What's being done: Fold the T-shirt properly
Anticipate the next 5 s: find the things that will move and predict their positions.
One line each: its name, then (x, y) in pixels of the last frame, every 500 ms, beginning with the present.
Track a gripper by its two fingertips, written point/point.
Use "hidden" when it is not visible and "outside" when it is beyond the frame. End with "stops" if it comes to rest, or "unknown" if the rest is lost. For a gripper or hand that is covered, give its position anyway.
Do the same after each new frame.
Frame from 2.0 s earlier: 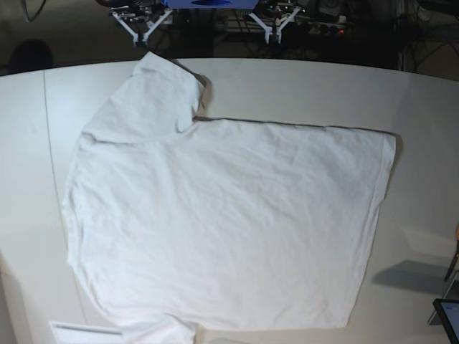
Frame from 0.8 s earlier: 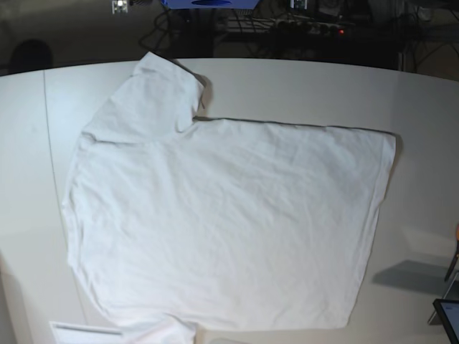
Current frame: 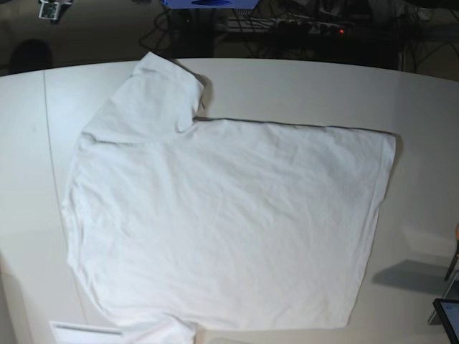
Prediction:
robot's left gripper: (330, 8)/(330, 8) (371, 30)/(371, 30) (402, 52)/(402, 52) (418, 57)/(418, 57) (421, 58)/(420, 58) (420, 68)/(412, 70) (410, 97)/(399, 105) (405, 107)/(396, 118) (402, 128)/(394, 139) (378, 147)/(371, 158) (375, 141)/(375, 142)
robot's right gripper: (60, 21)/(60, 21) (100, 68)/(100, 68) (127, 71)/(112, 71) (148, 77)/(129, 76) (154, 74)/(136, 72) (156, 76)/(155, 76) (156, 75)/(155, 75) (153, 75)/(152, 75) stops

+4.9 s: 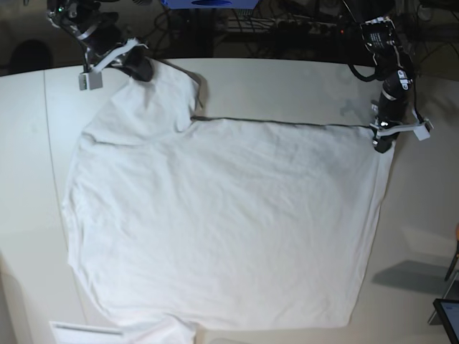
white T-shirt: (216, 212) (224, 209) (232, 211) (238, 220) (238, 228) (235, 234) (234, 237) (234, 239) stops
robot's left gripper: (375, 145)/(374, 147) (386, 129)/(385, 130) (388, 136)/(387, 137) (404, 142)/(403, 143) (387, 165)/(386, 167) (382, 179)/(382, 180) (376, 194)/(376, 195) (385, 185)/(385, 186) (386, 197)/(387, 198) (385, 209)/(385, 210) (389, 223)/(388, 225)
robot's right gripper: (153, 77)/(152, 77) (145, 84)/(144, 84) (145, 123)/(144, 124) (140, 173)/(139, 174) (139, 196)/(138, 197) (130, 208)/(129, 208) (127, 216)/(126, 216) (128, 216)/(127, 216) (127, 223)/(126, 223) (126, 231)/(125, 231) (152, 236)/(151, 236)

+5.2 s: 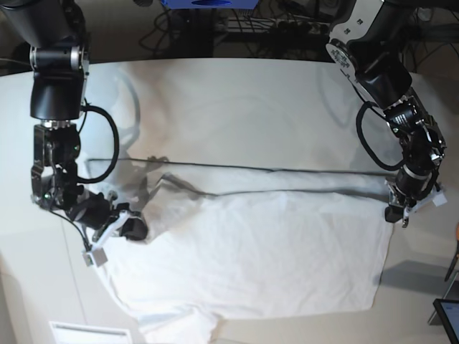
robot's left gripper: (386, 223)/(386, 224) (386, 223)/(386, 225) (405, 231)/(399, 246) (400, 211)/(398, 213) (401, 172)/(401, 172) (396, 165)/(396, 165) (404, 163)/(403, 163) (407, 157)/(407, 157) (408, 157)/(408, 157) (409, 158)/(408, 158) (390, 192)/(390, 192)
robot's right gripper: (147, 233)/(146, 233) (147, 237)/(145, 237) (138, 251)/(122, 249) (152, 210)/(137, 213) (161, 198)/(143, 203) (180, 201)/(158, 209) (183, 207)/(181, 207) (184, 229)/(182, 229) (215, 233)/(213, 234) (224, 234)/(214, 238) (141, 204)/(130, 206)

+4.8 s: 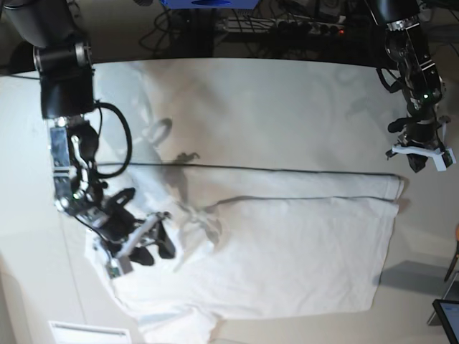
white T-shirt: (232, 243) (232, 243) (232, 243) (237, 238) (229, 223) (219, 206) (213, 194) (212, 187) (210, 180) (207, 175) (203, 171)
robot's left gripper: (408, 166)/(407, 166) (378, 191)/(378, 191) (373, 183)/(372, 183) (373, 167)/(373, 167) (369, 147)/(369, 147) (363, 129)/(363, 129) (353, 110)/(352, 110) (350, 98)/(350, 98) (346, 90)/(346, 90) (350, 92)/(350, 92) (350, 89)/(350, 89)
robot's right gripper: (185, 255)/(167, 262) (125, 201)/(125, 201) (121, 186)/(121, 186) (120, 183)/(120, 183) (103, 162)/(102, 162) (89, 138)/(89, 138) (80, 114)/(79, 114) (79, 104)/(79, 104) (78, 104)/(77, 104) (70, 97)/(70, 98) (65, 89)/(65, 89)

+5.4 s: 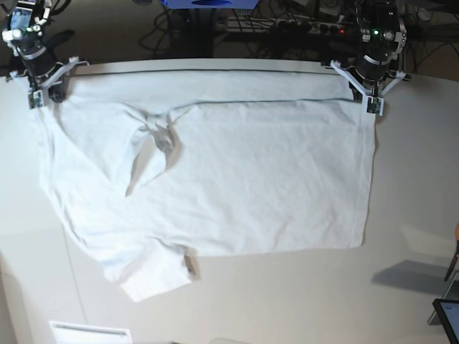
robot's left gripper: (353, 92)/(353, 92) (356, 102)/(355, 102) (378, 159)/(378, 159) (380, 201)/(379, 201) (391, 201)/(387, 203) (392, 201)/(388, 202) (394, 194)/(391, 195) (395, 209)/(391, 210) (384, 233)/(374, 238) (367, 235)/(343, 250) (365, 234)/(342, 249)
robot's right gripper: (65, 93)/(64, 93) (56, 95)/(56, 95) (52, 167)/(51, 167) (61, 231)/(43, 233) (77, 247)/(53, 244) (81, 239)/(58, 235) (86, 241)/(63, 238) (85, 236)/(67, 234) (77, 233)/(76, 233) stops

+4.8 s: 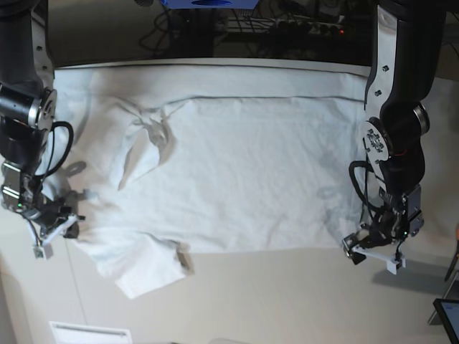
white T-shirt: (196, 163) (196, 163) (196, 163) (196, 163) (196, 164) (195, 163) (194, 156) (191, 146) (190, 142) stops
robot's left gripper: (368, 237)/(344, 251) (361, 235)/(337, 249) (346, 238)/(336, 244) (341, 238)/(340, 239) (350, 247)/(348, 247) (362, 236)/(360, 236) (373, 211)/(372, 211) (372, 178)/(370, 178) (369, 163)/(367, 163) stops
robot's right gripper: (77, 232)/(76, 232) (77, 232)/(76, 232) (77, 232)/(75, 232) (77, 232)/(76, 232) (69, 244)/(68, 244) (58, 242)/(57, 242) (50, 237)/(49, 237) (52, 212)/(50, 212) (56, 199)/(50, 199) (35, 231)/(15, 231) (104, 251)/(85, 256)

